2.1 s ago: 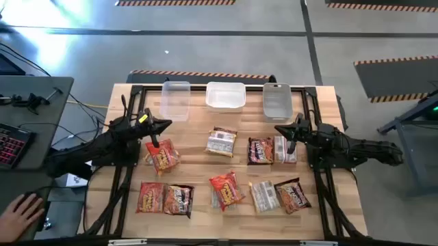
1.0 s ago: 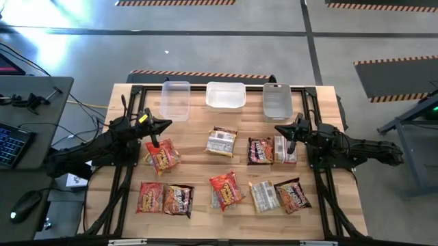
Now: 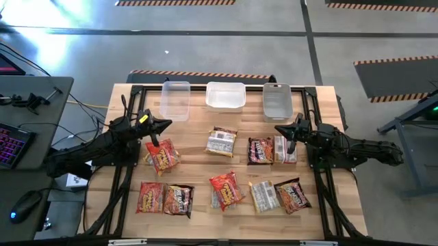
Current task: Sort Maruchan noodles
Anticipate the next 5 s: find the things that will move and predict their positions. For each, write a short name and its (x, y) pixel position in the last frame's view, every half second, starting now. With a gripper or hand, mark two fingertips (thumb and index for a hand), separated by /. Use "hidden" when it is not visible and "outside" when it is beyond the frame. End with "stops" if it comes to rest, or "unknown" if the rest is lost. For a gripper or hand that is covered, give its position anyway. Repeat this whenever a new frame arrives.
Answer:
red ramen packet: (163, 156) (163, 156) (163, 156) (163, 156) (163, 157) (164, 158) (164, 158) (164, 158) (164, 158) (169, 154) (173, 152)
robot's left gripper: (172, 121)/(172, 122) (169, 116)/(169, 116) (172, 128)/(175, 131) (162, 138)/(166, 144) (163, 144)/(165, 149) (167, 145)/(167, 145) (159, 155)/(161, 156) (148, 153)/(156, 155) (152, 159)/(161, 160) (159, 155)/(167, 156) (166, 152)/(168, 153)

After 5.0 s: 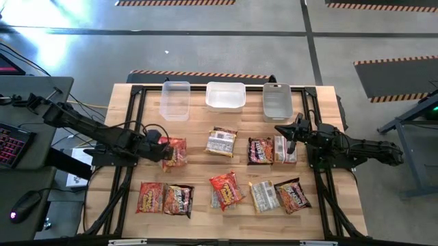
red ramen packet: (173, 152) (177, 153) (177, 153) (177, 153) (177, 153) (177, 153) (177, 154) (174, 141) (175, 111) (177, 90) (179, 84)
robot's left gripper: (166, 152)/(168, 153) (169, 143)/(169, 143) (168, 141)/(173, 145) (171, 141)/(177, 146) (171, 144)/(176, 149) (173, 145)/(177, 149) (175, 148)/(176, 149) (174, 133)/(174, 133) (172, 106)/(172, 106) (176, 82)/(176, 82) (179, 80)/(179, 80)

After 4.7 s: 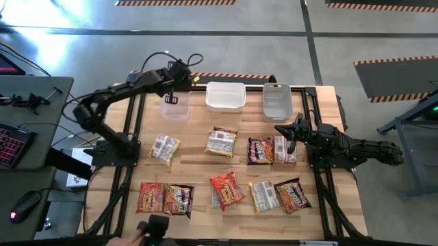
human hand: (144, 237)/(140, 229) (144, 234)/(140, 227) (145, 232)/(141, 225) (148, 233)/(143, 226) (149, 233)/(144, 227) (148, 235)/(143, 228) (147, 236)/(142, 230) (146, 234)/(140, 229) (145, 231)/(137, 227) (133, 233)/(129, 226) outside
robot's left gripper: (177, 81)/(177, 81) (178, 79)/(178, 79) (176, 76)/(176, 76) (176, 78)/(176, 78) (176, 79)/(176, 79) (174, 79)/(174, 82) (173, 81)/(173, 81) (172, 81)/(172, 82) (172, 75)/(173, 80) (170, 80)/(172, 85) (170, 70)/(172, 72)

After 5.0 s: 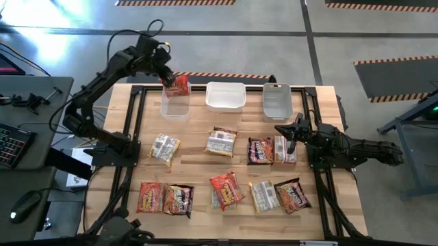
red ramen packet: (176, 86) (176, 86) (176, 86) (175, 87) (174, 88) (172, 87) (171, 82) (171, 79) (169, 83) stops
human hand: outside outside outside outside (123, 229)/(118, 219) (127, 226)/(121, 218) (134, 226)/(129, 219) (133, 233)/(127, 227) (135, 237)/(129, 231) (135, 239)/(129, 233) (135, 241)/(129, 236)
robot's left gripper: (170, 70)/(172, 72) (168, 74)/(171, 77) (170, 76)/(174, 82) (173, 78)/(176, 84) (172, 81)/(173, 84) (169, 80)/(169, 80) (169, 74)/(169, 74) (166, 75)/(166, 75) (167, 76)/(167, 76) (168, 77)/(168, 77) (169, 79)/(169, 79)

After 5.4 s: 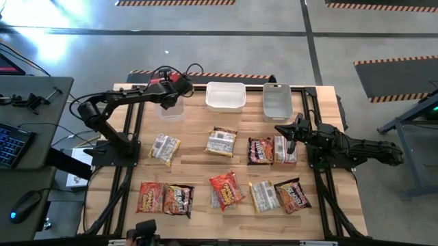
robot's left gripper: (165, 82)/(165, 82) (166, 82)/(166, 82) (166, 79)/(167, 84) (182, 91)/(182, 91) (180, 91)/(180, 91) (174, 90)/(174, 90) (159, 98)/(159, 98) (151, 101)/(151, 101) (160, 95)/(160, 95) (194, 97)/(194, 97) (206, 115)/(206, 115)

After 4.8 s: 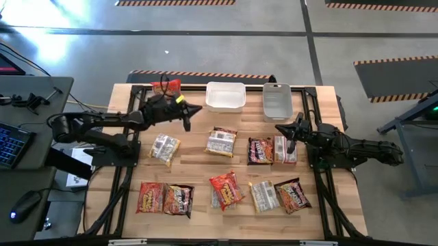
robot's left gripper: (203, 108)/(203, 108) (213, 121)/(213, 121) (216, 121)/(216, 121) (217, 120)/(217, 120) (217, 120)/(217, 120) (217, 120)/(217, 120) (218, 117)/(218, 118) (227, 131)/(227, 137) (225, 126)/(226, 131) (224, 123)/(225, 128) (224, 131)/(225, 134)
robot's right gripper: (275, 125)/(275, 125) (279, 121)/(279, 121) (262, 132)/(263, 130) (252, 143)/(254, 134) (252, 146)/(253, 140) (252, 149)/(252, 147) (252, 143)/(252, 143) (248, 138)/(248, 138) (250, 159)/(250, 153) (247, 164)/(248, 156) (247, 157)/(247, 156)

